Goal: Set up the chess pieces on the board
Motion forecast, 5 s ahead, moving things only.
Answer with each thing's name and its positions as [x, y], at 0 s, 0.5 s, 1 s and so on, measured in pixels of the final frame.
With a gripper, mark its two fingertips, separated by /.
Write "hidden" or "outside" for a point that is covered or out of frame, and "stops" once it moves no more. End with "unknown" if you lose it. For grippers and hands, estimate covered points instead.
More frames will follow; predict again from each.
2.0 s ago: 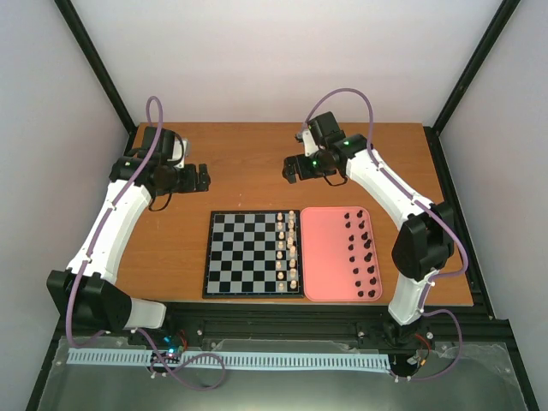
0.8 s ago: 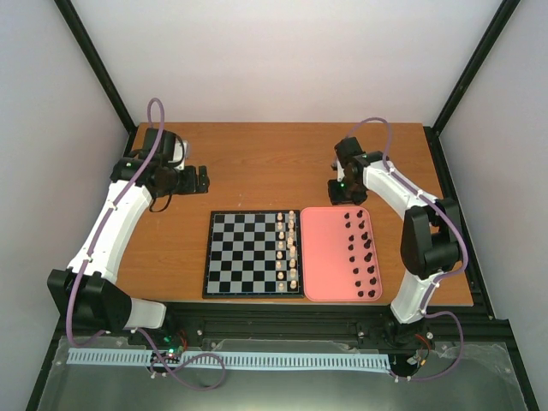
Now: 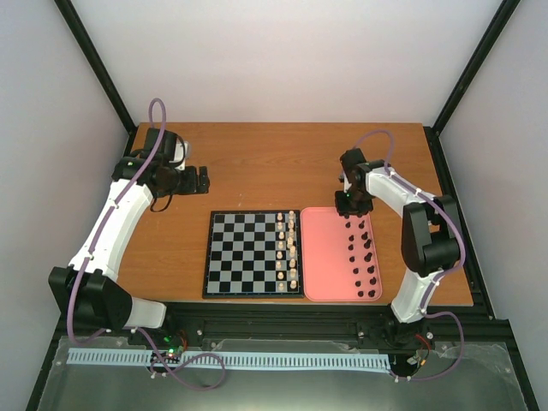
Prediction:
robot's left gripper: [178, 186]/[209, 184] [178, 186]/[209, 184] [178, 187]/[210, 185] [178, 187]/[209, 185] [178, 187]/[209, 185] [171, 199]/[204, 194] [151, 221]/[180, 207] [152, 222]/[182, 208] [154, 225]/[183, 210] stops
robot's right gripper: [341, 214]/[352, 214] [344, 218]/[351, 218] [344, 216]/[350, 215] [345, 216]/[347, 215] [344, 208]/[346, 208] [292, 192]/[294, 191] [244, 208]/[245, 208] [233, 217]/[235, 216] [228, 218]/[230, 218] stops

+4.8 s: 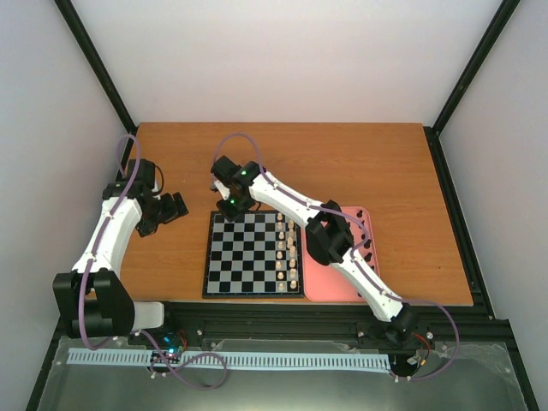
black and grey chessboard: [253, 253] [253, 253] [253, 253] [253, 253] [253, 253] [253, 253] [253, 253] [253, 253] [254, 253] [258, 253] [265, 252]
black pawn: hidden hidden hidden [230, 217] [230, 217] [230, 217] [230, 217] [230, 217] [231, 217] [235, 216] [243, 214]
black pawn: [348, 225] [348, 225] [348, 225] hidden [348, 225] [348, 225] [348, 225] [348, 225] [348, 225] [353, 225] [360, 226]
black pawn: hidden hidden [351, 238] hidden [351, 238] [351, 238] [351, 238] [351, 238] [352, 238] [356, 239] [363, 240]
black pawn: hidden hidden hidden hidden [350, 247] [350, 247] [350, 247] [350, 247] [351, 248] [355, 248] [362, 249]
robot's left gripper: [155, 227]/[184, 212] [156, 227]/[185, 212] [156, 227]/[185, 212] [156, 227]/[185, 212] [156, 227]/[185, 212] [174, 239]/[198, 222] [195, 241]/[205, 234] [201, 247]/[201, 247] [206, 248]/[206, 248] [212, 244]/[212, 244] [219, 242]/[219, 242]
robot's right gripper: [228, 219]/[229, 218] [228, 217]/[229, 216] [227, 219]/[232, 216] [224, 219]/[235, 211] [253, 183]/[270, 175] [330, 196]/[348, 195] [334, 194]/[353, 194] [334, 193]/[353, 193] [336, 193]/[355, 193] [337, 195]/[356, 195] [338, 198]/[357, 198]

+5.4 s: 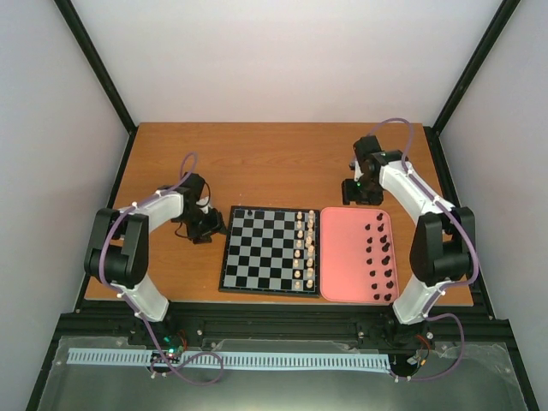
black pawn: [367, 227] [367, 227] [367, 227] [367, 227] [367, 227] [367, 227] hidden hidden hidden hidden [248, 223]
robot's left gripper: [213, 240]/[228, 233] [186, 214]/[212, 202] [182, 218]/[209, 206] [185, 213]/[211, 200] [185, 214]/[211, 202] [186, 215]/[212, 202] [185, 215]/[212, 202] [182, 223]/[209, 211] [179, 228]/[206, 216] stops
robot's right gripper: [344, 202]/[363, 203] [352, 220]/[372, 220] [353, 225]/[371, 225] [357, 224]/[373, 225] [360, 227]/[371, 227] [365, 227]/[369, 227] [360, 215]/[362, 215] [266, 204]/[268, 203] [248, 217]/[250, 216] [248, 224]/[249, 223] [247, 224]/[248, 223]

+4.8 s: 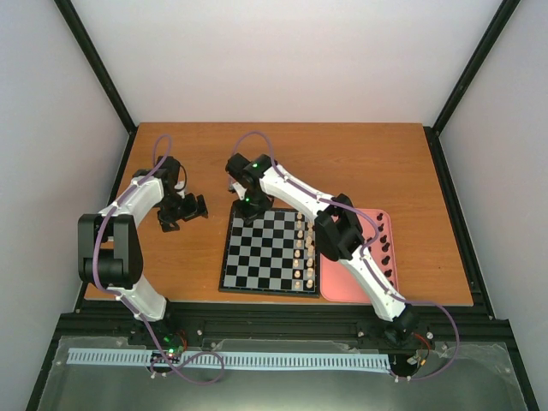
robot's right gripper: [247, 223]/[248, 222] [245, 225]/[250, 223] [247, 214]/[260, 207] [337, 227]/[352, 226] [356, 252]/[372, 254] [365, 238]/[378, 241] [365, 240]/[372, 241] [369, 240]/[371, 240] [356, 213]/[358, 213] [272, 214]/[273, 214] [247, 226]/[249, 225]

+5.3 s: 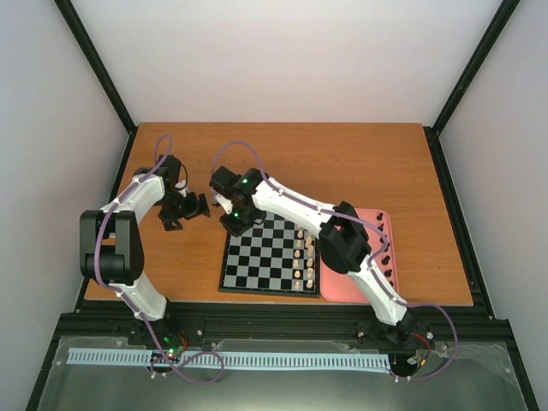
robot's right gripper: [235, 233]/[236, 232] [240, 229]/[241, 228] [243, 229]/[244, 228] [244, 225]/[246, 224] [244, 226]/[245, 225] [249, 231]/[250, 230] [247, 232]/[248, 231] [245, 232]/[247, 230] [243, 235]/[248, 231] [242, 227]/[253, 218] [335, 220]/[348, 218]

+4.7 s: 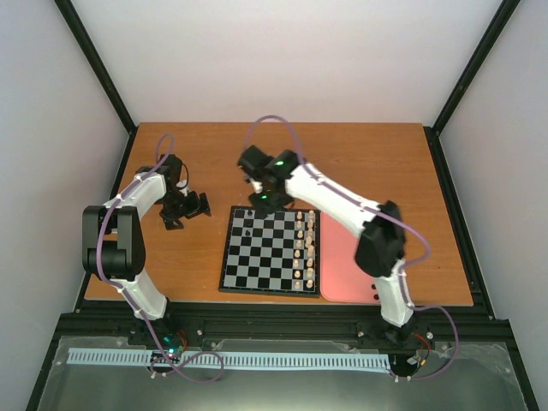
black pawn: hidden [369, 250] [369, 250] [369, 250] [370, 248] hidden hidden [246, 241] stops
robot's right gripper: [261, 213]/[274, 205] [353, 238]/[367, 239] [361, 248]/[374, 250] [365, 249]/[371, 250] [369, 248]/[371, 248] [297, 215]/[298, 214] [248, 234]/[249, 233] [245, 241]/[246, 240] stops

